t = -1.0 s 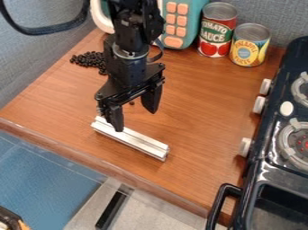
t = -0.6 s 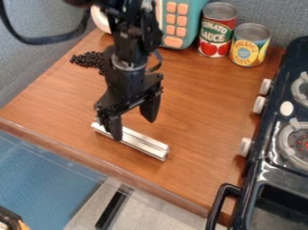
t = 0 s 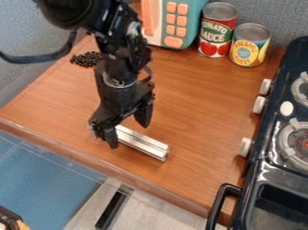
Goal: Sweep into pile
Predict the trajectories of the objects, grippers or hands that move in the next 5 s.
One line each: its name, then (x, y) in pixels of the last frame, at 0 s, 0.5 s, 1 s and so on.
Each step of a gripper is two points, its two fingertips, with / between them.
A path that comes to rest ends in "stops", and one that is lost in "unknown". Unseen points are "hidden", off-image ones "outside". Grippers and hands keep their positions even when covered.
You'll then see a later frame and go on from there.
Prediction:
silver aluminum bar: (130, 138) (130, 138) (131, 140) (133, 141) (138, 124) (134, 133) (129, 155) (132, 157) (134, 151) (136, 135) (132, 118)
black robot gripper: (114, 148)/(145, 127) (112, 151)/(143, 131) (119, 146)/(135, 134) (121, 146)/(137, 134) (126, 129)/(137, 117) (124, 139)/(132, 125) (120, 162)/(128, 147) (123, 164)/(130, 150) (126, 158)/(132, 144) (128, 141)/(133, 128) (126, 124)/(128, 112)

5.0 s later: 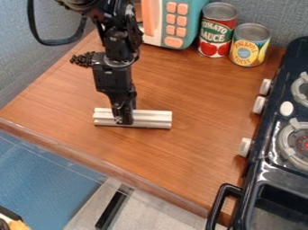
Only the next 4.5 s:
silver aluminum bar: (132, 118) (133, 107) (133, 94) (129, 80) (123, 69) (119, 63) (114, 69) (119, 82) (135, 93) (151, 104)
black robot gripper: (126, 124)/(128, 112) (126, 112)/(128, 101) (127, 100)/(128, 89) (124, 86)/(123, 75) (119, 74)/(117, 64) (116, 69)/(114, 59) (110, 74)/(108, 64) (113, 86)/(114, 76) (127, 97)/(131, 86) (142, 107)/(148, 96)

